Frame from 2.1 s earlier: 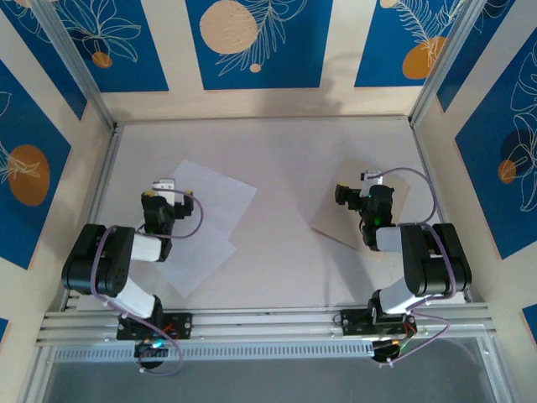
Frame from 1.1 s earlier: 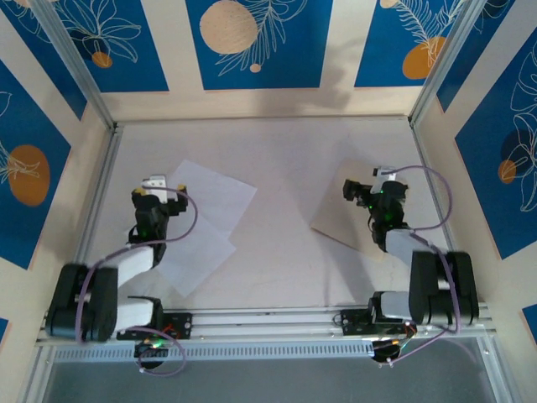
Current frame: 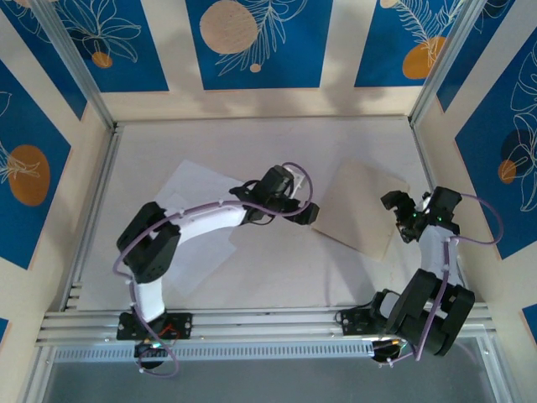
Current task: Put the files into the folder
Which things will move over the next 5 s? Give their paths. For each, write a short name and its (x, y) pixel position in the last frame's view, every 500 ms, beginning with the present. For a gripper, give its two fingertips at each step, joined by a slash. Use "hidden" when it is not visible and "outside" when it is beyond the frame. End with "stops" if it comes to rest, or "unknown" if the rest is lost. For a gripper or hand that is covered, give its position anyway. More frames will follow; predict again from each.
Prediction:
tan cardboard folder: (359, 209) (359, 209) (357, 207) (345, 201) (328, 206) (318, 209) (318, 209) (318, 209) (318, 209) (316, 209) (313, 205)
robot's left gripper: (290, 202)/(315, 212) (309, 198)/(333, 207) (315, 204)/(335, 210) (305, 211)/(319, 213) (277, 224)/(292, 224) stops
robot's right gripper: (385, 201)/(397, 223) (383, 206)/(394, 226) (367, 201)/(379, 220) (346, 195)/(359, 211) (335, 194)/(349, 209) (334, 208)/(348, 222) (335, 213)/(351, 225) (335, 215)/(351, 227) (335, 216)/(352, 228) (335, 217)/(352, 229) (332, 204)/(347, 216)

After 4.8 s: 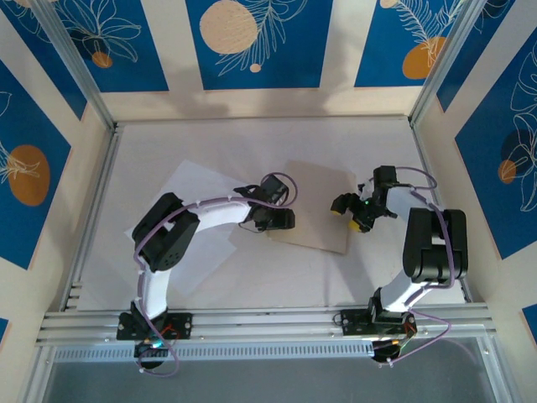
tan cardboard folder: (314, 207) (311, 202) (309, 199) (310, 200) (311, 201) (311, 201) (311, 201) (308, 197) (305, 194) (318, 191) (331, 187)
robot's right gripper: (331, 212)/(347, 223) (332, 194)/(345, 205) (329, 192)/(340, 203) (332, 200)/(345, 212) (327, 204)/(340, 216) (334, 208)/(350, 219) (334, 212)/(350, 223) (327, 212)/(343, 222) (328, 199)/(341, 209) (322, 200)/(331, 211) (332, 203)/(334, 204)

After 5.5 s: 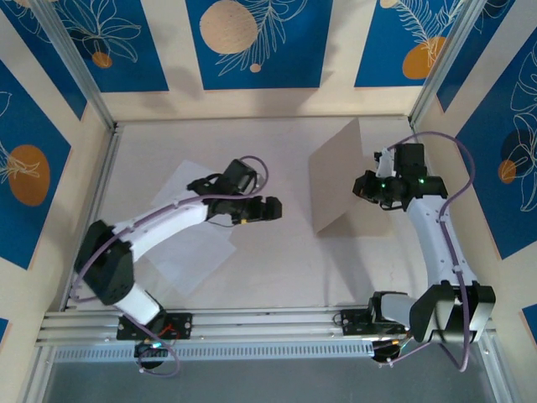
tan cardboard folder: (344, 184) (338, 187) (333, 190) (327, 193) (322, 197) stops
robot's left gripper: (254, 217)/(278, 214) (205, 222)/(233, 216) (194, 224)/(223, 218) (191, 230)/(219, 224) (182, 241)/(211, 232) (159, 258)/(186, 240) (151, 267)/(174, 244) (149, 268)/(168, 244) (153, 267)/(167, 250) stops
robot's right gripper: (354, 188)/(355, 189) (321, 189)/(322, 189) (290, 198)/(304, 197) (261, 201)/(279, 202) (235, 187)/(250, 190) (218, 189)/(229, 191) (202, 210)/(213, 210) (195, 218)/(205, 217) (193, 222)/(203, 222) (191, 225)/(201, 225) (197, 224)/(208, 221)

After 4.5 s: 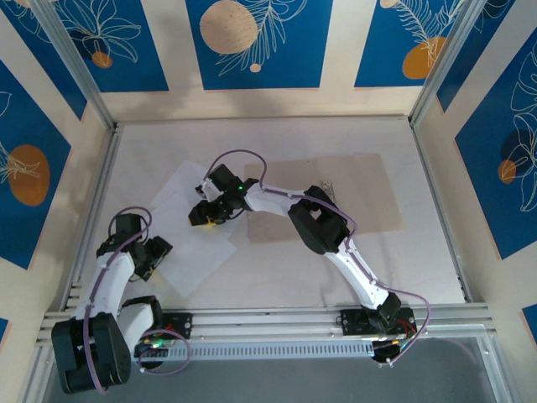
robot's left gripper: (153, 268)/(166, 251) (154, 268)/(167, 252) (158, 264)/(170, 250) (161, 264)/(173, 249) (161, 263)/(173, 248) (161, 259)/(172, 245) (162, 260)/(172, 245) (163, 265)/(173, 250) (161, 272)/(172, 255) (162, 270)/(171, 256) (164, 267)/(170, 256)
robot's right gripper: (191, 225)/(201, 225) (196, 224)/(208, 221) (200, 223)/(212, 219) (200, 222)/(212, 219) (200, 225)/(211, 222) stops

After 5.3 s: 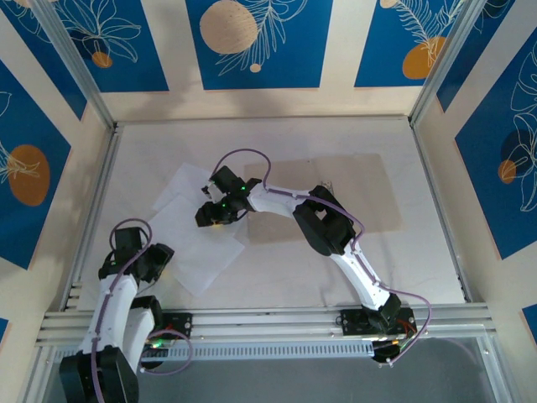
white paper sheet: (190, 243) (191, 243) (192, 243) (194, 245) (195, 246) (190, 242) (183, 236) (177, 225) (190, 202) (223, 183) (243, 182)
robot's left gripper: (163, 265)/(170, 254) (164, 260)/(169, 251) (166, 260)/(171, 250) (168, 269)/(173, 259) (169, 272)/(174, 263) (169, 264)/(171, 260) (165, 254)/(165, 254) (157, 222)/(157, 222) (171, 174)/(171, 174) (227, 149)/(227, 149) (231, 163)/(231, 163)
robot's right gripper: (199, 225)/(210, 224) (200, 224)/(211, 224) (201, 223)/(211, 223) (201, 222)/(212, 223) (201, 222)/(212, 223) (202, 222)/(212, 223) (206, 214)/(217, 216) (220, 180)/(229, 187) (252, 186)/(257, 201) (269, 177)/(268, 196) (276, 168)/(270, 185)

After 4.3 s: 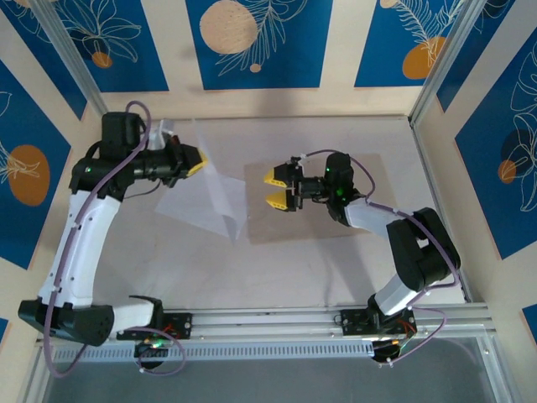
white paper sheet: (216, 183) (235, 182) (254, 181) (257, 185) (258, 184) (259, 184) (261, 184) (263, 184) (300, 193) (331, 198) (341, 199)
robot's left gripper: (206, 160)/(206, 160) (236, 149)/(236, 149) (221, 167)/(221, 167) (223, 171)/(223, 171) (222, 170)/(222, 170) (222, 170)/(222, 169) (221, 169)/(221, 169) (221, 174)/(223, 163) (209, 188)/(221, 173) (250, 210)/(263, 203) (277, 231)/(291, 226)
robot's right gripper: (264, 179)/(266, 197) (273, 171)/(269, 189) (282, 164)/(274, 180) (282, 167)/(276, 180) (282, 173)/(277, 183) (281, 175)/(278, 183) (280, 178)/(279, 180) (283, 180)/(283, 180) (314, 174)/(315, 174) (337, 191)/(337, 191) (346, 195)/(347, 195)

